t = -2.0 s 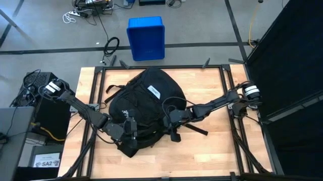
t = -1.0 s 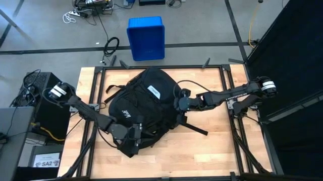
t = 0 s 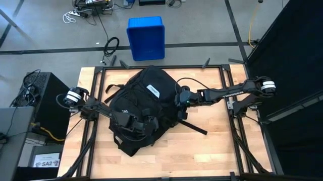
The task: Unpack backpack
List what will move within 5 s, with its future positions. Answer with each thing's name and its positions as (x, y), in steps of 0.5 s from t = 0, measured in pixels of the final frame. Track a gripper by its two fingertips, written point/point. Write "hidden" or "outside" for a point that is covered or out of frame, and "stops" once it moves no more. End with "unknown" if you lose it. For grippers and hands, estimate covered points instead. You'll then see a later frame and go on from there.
robot's left gripper: (159, 124)/(159, 126) (160, 121)/(160, 124) (165, 118)/(166, 125) (167, 114)/(168, 121) (168, 117)/(168, 122) (169, 118)/(169, 122) (165, 121)/(165, 121) (161, 129)/(161, 129) (161, 127)/(161, 127) (166, 120)/(166, 121) (167, 115)/(167, 120)
robot's right gripper: (174, 104)/(174, 104) (171, 109)/(171, 109) (170, 113)/(170, 113) (170, 116)/(170, 116) (169, 116)/(169, 116) (169, 116)/(169, 116) (171, 112)/(171, 112) (171, 109)/(171, 109) (172, 107)/(172, 107) (172, 109)/(172, 109) (171, 110)/(171, 110)

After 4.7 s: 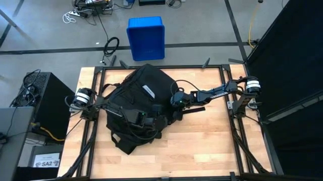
robot's left gripper: (167, 118)/(167, 122) (168, 115)/(168, 120) (166, 121)/(166, 121) (164, 129)/(164, 129) (168, 127)/(167, 131) (166, 123)/(166, 129) (165, 133)/(164, 138) (166, 125)/(165, 130) (168, 116)/(168, 121) (165, 113)/(164, 118) (170, 116)/(169, 119)

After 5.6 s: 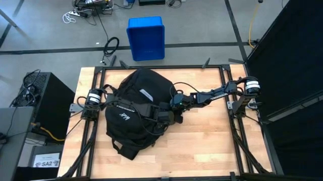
black backpack: (140, 112) (140, 113) (139, 113) (138, 111) (139, 110) (142, 108) (144, 107) (144, 107) (146, 107) (153, 105) (164, 104)
robot's left gripper: (168, 119)/(167, 122) (168, 124)/(167, 128) (168, 125)/(168, 128) (167, 125)/(167, 125) (158, 128)/(158, 128) (154, 134)/(154, 134) (155, 133)/(155, 133) (160, 129)/(160, 129) (165, 130)/(165, 130) (158, 136)/(158, 136) (149, 139)/(149, 139)
robot's right gripper: (171, 112)/(171, 112) (171, 113)/(171, 113) (171, 112)/(171, 112) (171, 111)/(171, 111) (172, 110)/(172, 110) (175, 104)/(175, 104) (176, 105)/(177, 102) (166, 130)/(164, 121) (159, 128)/(157, 122) (172, 113)/(172, 113) (194, 102)/(194, 102)

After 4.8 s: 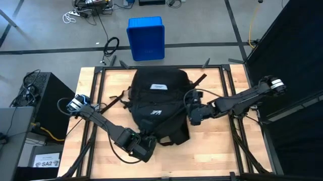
black backpack: (161, 105) (169, 104) (170, 106) (170, 106) (170, 104) (171, 104) (171, 104) (171, 104) (173, 100) (177, 102) (178, 104)
robot's left gripper: (151, 138)/(151, 138) (150, 139)/(150, 139) (153, 134)/(153, 134) (157, 132)/(157, 132) (157, 133)/(157, 133) (149, 125)/(149, 125) (156, 125)/(156, 125) (157, 125)/(157, 125) (156, 125)/(156, 125) (151, 119)/(151, 119) (145, 112)/(145, 112)
robot's right gripper: (187, 105)/(187, 105) (197, 101)/(197, 101) (190, 115)/(190, 106) (165, 134)/(164, 125) (163, 127)/(163, 125) (181, 120)/(181, 120) (168, 133)/(168, 131) (158, 129)/(157, 118) (162, 118)/(162, 117) (175, 120)/(175, 120) (182, 117)/(182, 117)

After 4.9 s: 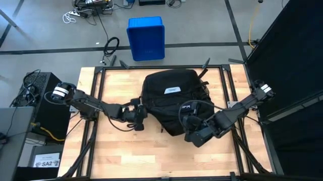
robot's left gripper: (145, 113)/(145, 113) (152, 117)/(152, 119) (157, 125)/(156, 130) (152, 106)/(152, 107) (131, 91)/(131, 91) (130, 98)/(130, 98) (131, 102)/(131, 102) stops
robot's right gripper: (181, 118)/(181, 118) (182, 119)/(182, 116) (183, 129)/(183, 118) (194, 108)/(194, 107) (213, 94)/(213, 94) (203, 104)/(203, 104) (200, 106)/(200, 106) stops

